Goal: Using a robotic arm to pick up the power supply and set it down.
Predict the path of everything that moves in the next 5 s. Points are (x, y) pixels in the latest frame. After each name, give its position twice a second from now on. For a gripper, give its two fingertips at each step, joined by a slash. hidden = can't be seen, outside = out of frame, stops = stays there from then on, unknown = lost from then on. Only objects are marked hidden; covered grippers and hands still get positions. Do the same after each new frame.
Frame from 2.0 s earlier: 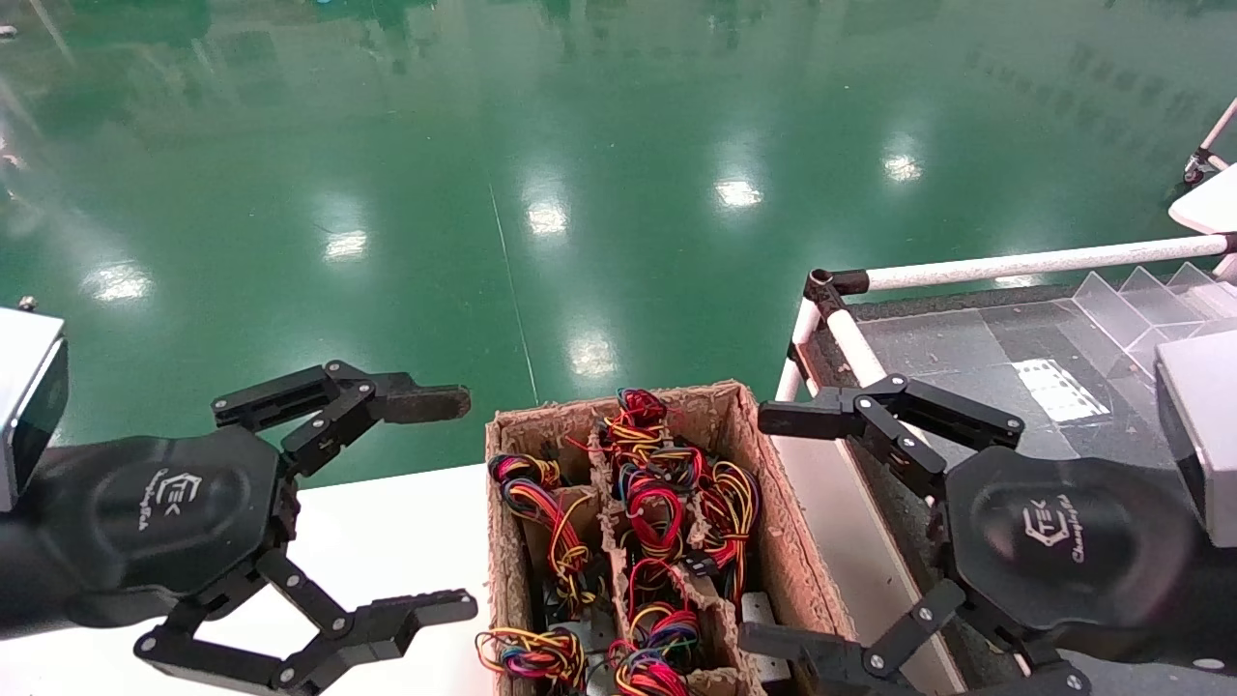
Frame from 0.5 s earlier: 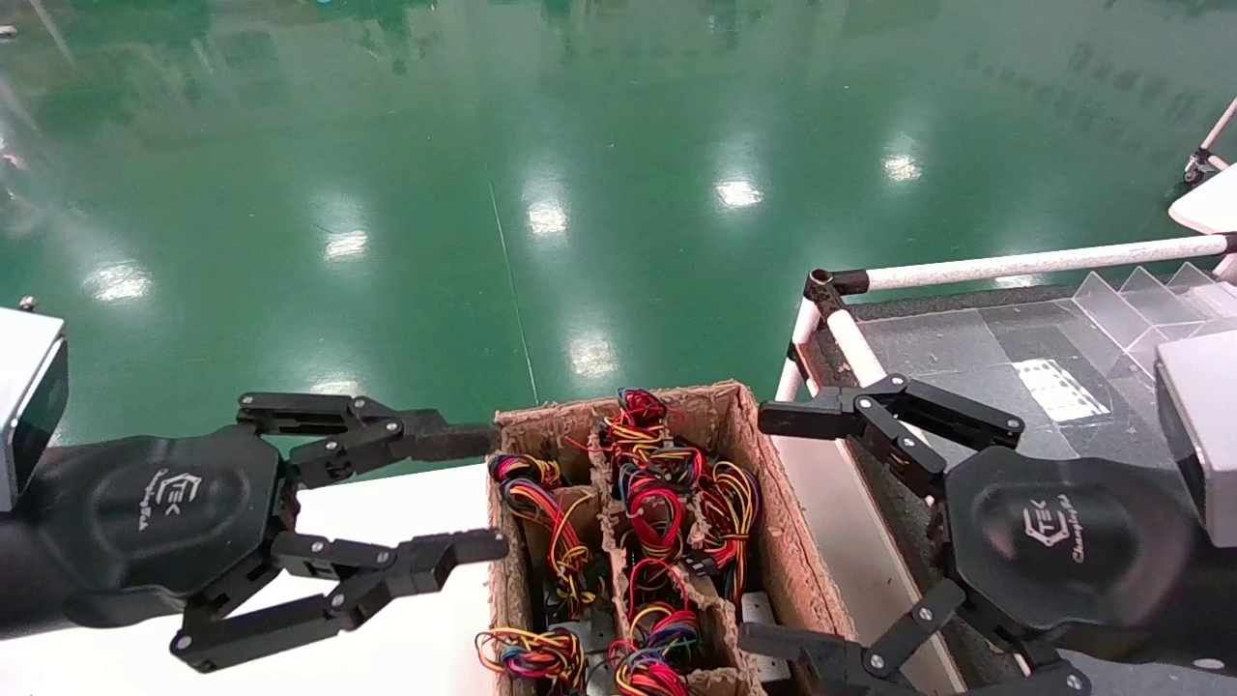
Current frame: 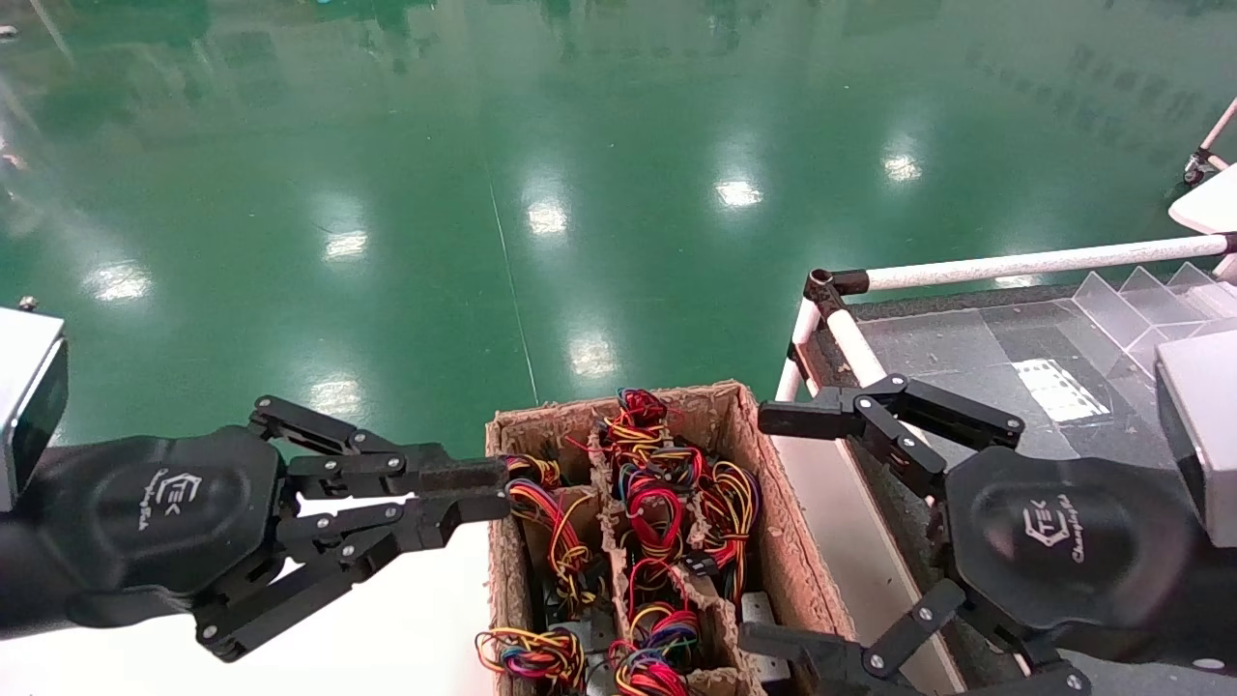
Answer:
robot's left gripper: (507, 512)/(507, 467) (509, 494)/(508, 483) (508, 504)/(507, 473) (499, 544)/(499, 440) (478, 589)/(480, 410) (466, 607)/(470, 400) stops
robot's right gripper: (747, 633)/(757, 458) (747, 633)/(757, 458) (747, 628)/(758, 457) (748, 571)/(768, 450) (761, 551)/(774, 459) (749, 543)/(757, 458) (734, 531)/(741, 452) (722, 528)/(727, 465) (726, 516)/(727, 485) (728, 512)/(728, 503) (727, 499)/(727, 494)

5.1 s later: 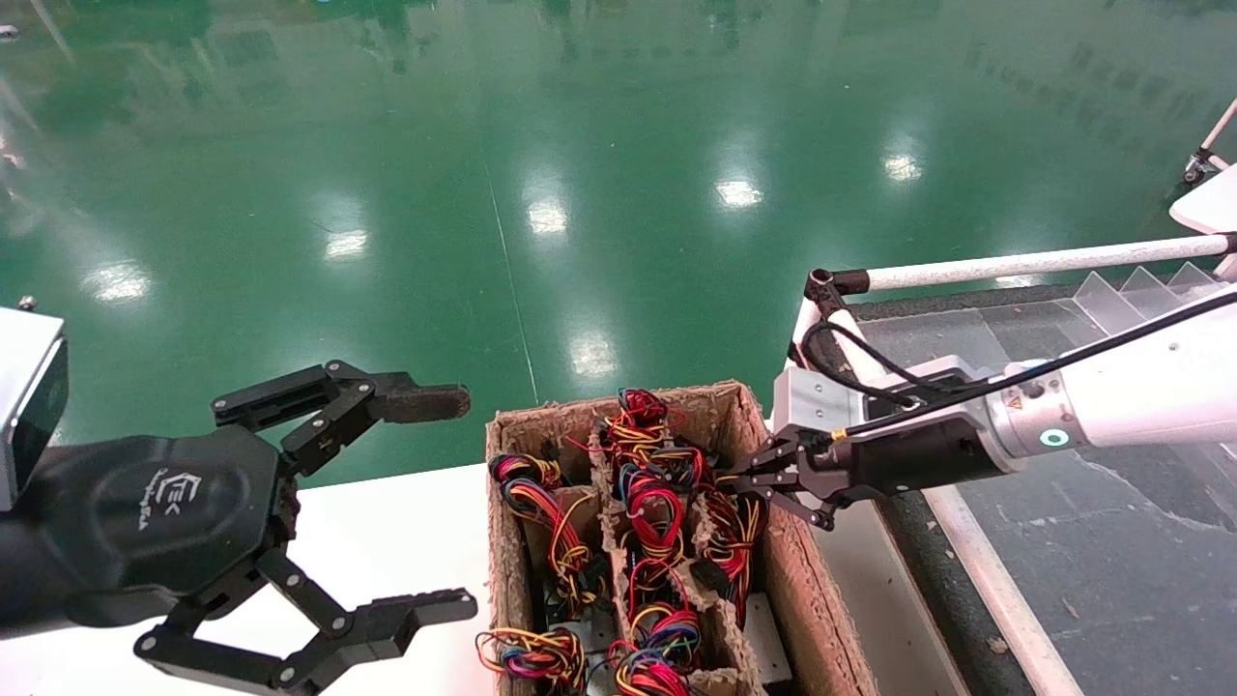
grey power supply with cable bundle: (742, 592) (736, 560) (738, 519) (736, 474) (740, 478) (756, 412) (805, 318) (947, 270) (998, 287) (963, 304) (937, 300)
robot's right gripper: (727, 493)/(727, 488) (733, 448)/(733, 443) (728, 370)/(729, 366) (725, 287)/(726, 282) (728, 293)/(729, 288) (780, 212)/(783, 207) (876, 100)/(879, 94) (1032, 54)/(1036, 48) (1096, 116)/(1100, 110) (1035, 148)/(1038, 144) (968, 137)/(971, 133)

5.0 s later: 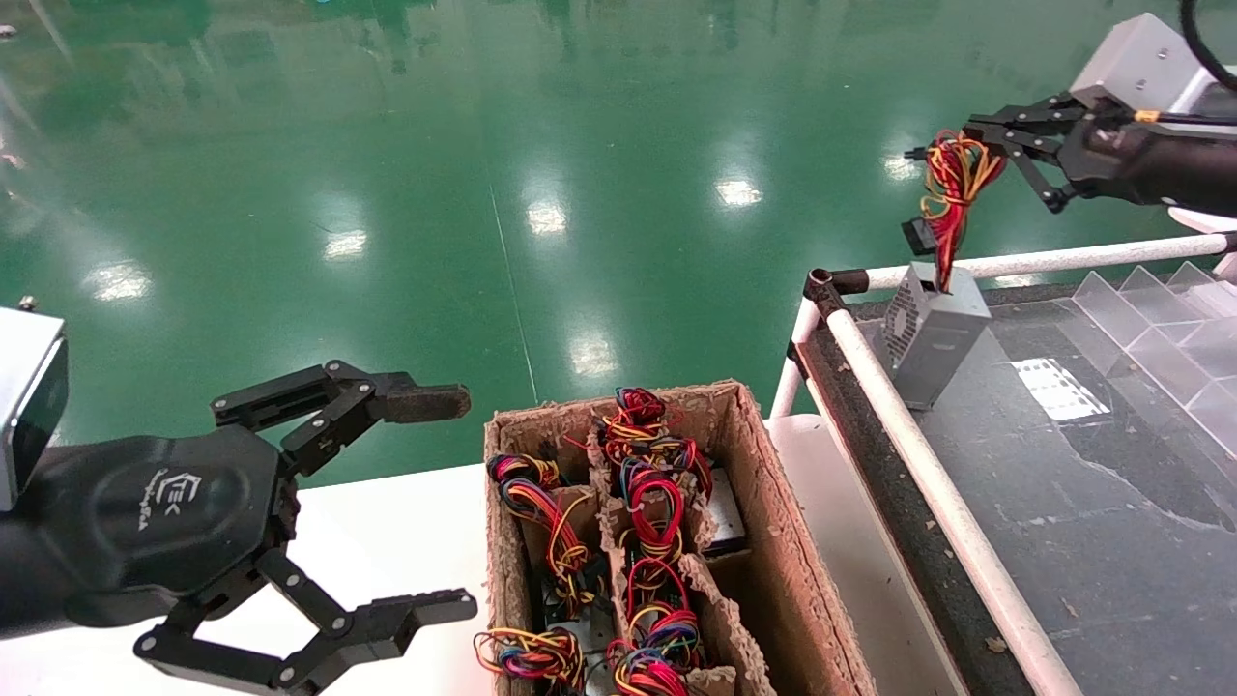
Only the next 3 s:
grey power supply with cable bundle: (937, 300) (908, 284) (914, 276) (899, 269) (894, 274) (888, 279) (883, 284)
robot's right gripper: (968, 137)/(971, 133) (937, 123)/(940, 119) (941, 114)/(944, 110) (922, 119)/(925, 114) (921, 125)/(924, 119) (924, 101)/(941, 77) (907, 116)/(954, 60)

